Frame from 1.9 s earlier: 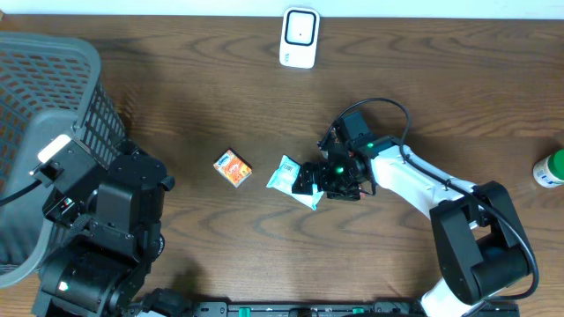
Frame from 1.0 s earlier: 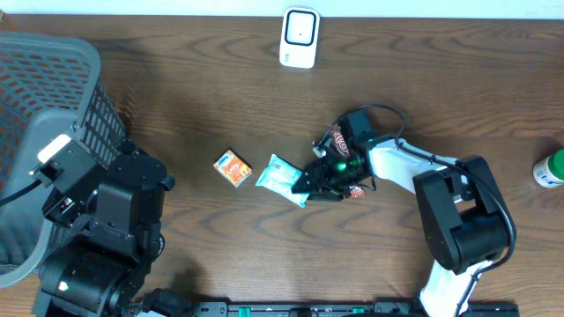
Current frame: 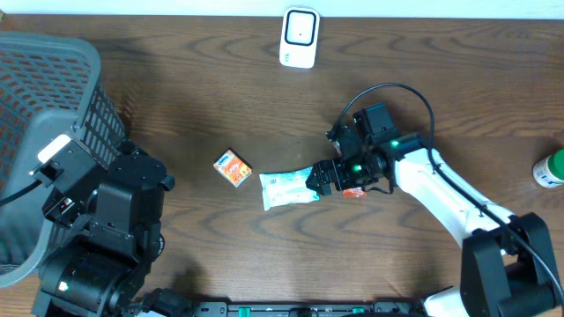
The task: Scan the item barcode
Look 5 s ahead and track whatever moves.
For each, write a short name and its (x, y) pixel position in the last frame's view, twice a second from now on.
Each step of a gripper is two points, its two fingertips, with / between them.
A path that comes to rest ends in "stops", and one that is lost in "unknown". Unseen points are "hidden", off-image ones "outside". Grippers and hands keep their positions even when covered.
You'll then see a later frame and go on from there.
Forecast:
light teal packet: (289, 188) (285, 191) (281, 195) (278, 195) (280, 181) (283, 167) (293, 162) (336, 82) (339, 33) (335, 28) (328, 40)
robot's right gripper: (308, 184)/(340, 178) (299, 179)/(327, 169) (294, 183)/(319, 168) (296, 196)/(298, 195) (296, 175)/(296, 175) (306, 162)/(306, 162) (317, 151)/(317, 151) (362, 82)/(362, 82) (375, 43)/(375, 43) (339, 28)/(339, 28) (324, 51)/(324, 51)

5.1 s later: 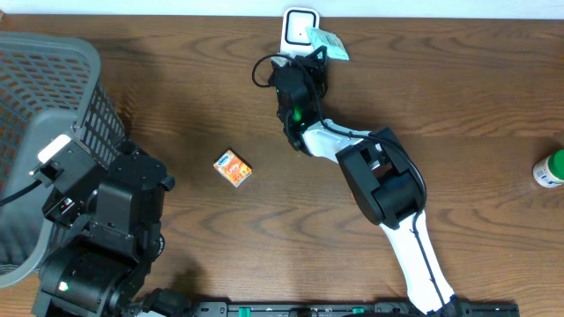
light teal packet: (327, 43) (324, 38) (315, 47) (334, 40) (429, 101) (466, 122) (502, 144) (509, 148) stops
robot's right gripper: (323, 49)/(323, 49) (316, 42)/(316, 42) (304, 59)/(304, 59) (327, 41)/(327, 41) (451, 95)/(451, 95) (522, 129)/(522, 129) (531, 147)/(538, 152) (534, 94)/(562, 117) (381, 116)/(381, 116) (353, 141)/(353, 141) (347, 143)/(347, 143)

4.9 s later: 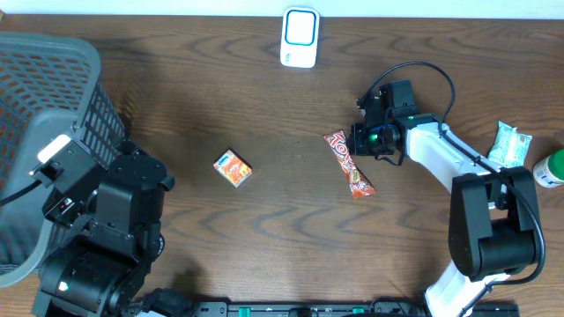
robot's right gripper: (347, 143)/(347, 143) (343, 146)/(343, 146) (342, 157)/(342, 157) (345, 144)/(345, 144) (347, 174)/(347, 174) (349, 174)/(349, 174) (348, 158)/(348, 158) (334, 176)/(334, 176) (344, 152)/(344, 152) (348, 165)/(348, 165) (348, 167)/(348, 167)

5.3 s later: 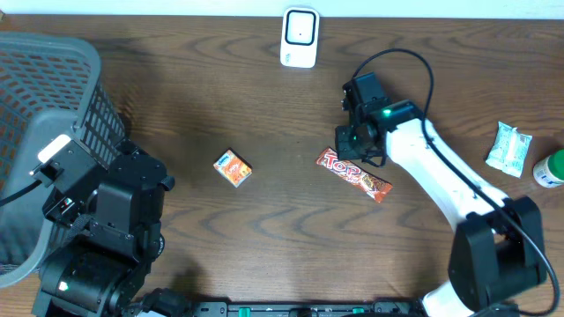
red candy bar: (354, 174) (354, 174) (354, 174) (353, 174) (352, 174) (343, 168) (349, 169) (358, 171) (368, 173) (368, 172) hidden
robot's right gripper: (348, 149)/(348, 149) (358, 187)/(358, 187) (341, 169)/(379, 171) (350, 180)/(385, 199) (354, 176)/(379, 201) (356, 178)/(367, 195) (367, 188)/(367, 188) (394, 170)/(394, 170) (408, 162)/(412, 163) (349, 181)/(388, 179) (331, 179)/(366, 160)

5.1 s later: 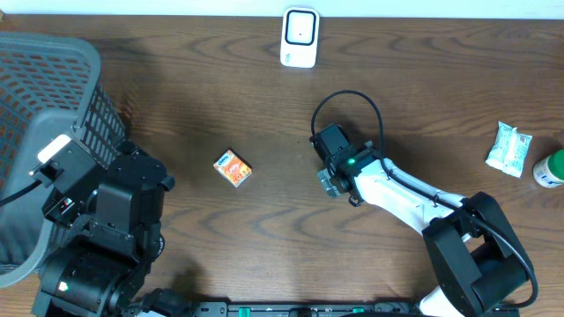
red candy bar: hidden hidden hidden (291, 156) (290, 177) (308, 187) (316, 189) stops
robot's right gripper: (336, 176)/(369, 156) (341, 167)/(360, 155) (324, 150)/(324, 150) (287, 137)/(287, 137) (294, 159)/(294, 159) (323, 171)/(333, 163) (338, 153)/(339, 153) (316, 166)/(316, 166) (329, 170)/(329, 170) (290, 187)/(290, 187) (320, 206)/(320, 206)

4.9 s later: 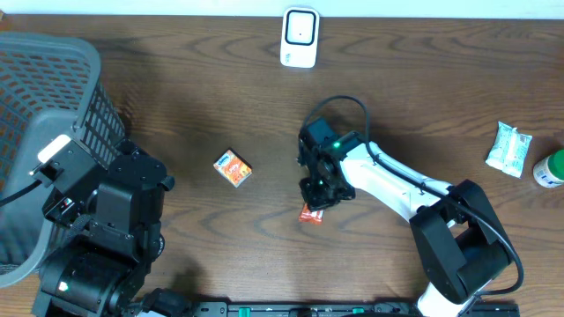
red candy bar: (318, 187) (318, 187) (326, 185) (334, 184) (338, 183) (338, 183) (338, 183) (338, 184) (338, 186) (338, 187) (324, 181)
robot's right gripper: (316, 206)/(316, 206) (315, 200)/(315, 200) (297, 195)/(297, 195) (339, 210)/(339, 210) (315, 185)/(341, 169) (327, 186)/(347, 172) (331, 195)/(350, 181) (338, 189)/(349, 182) (341, 193)/(341, 193) (344, 179)/(344, 179) (315, 193)/(330, 180)

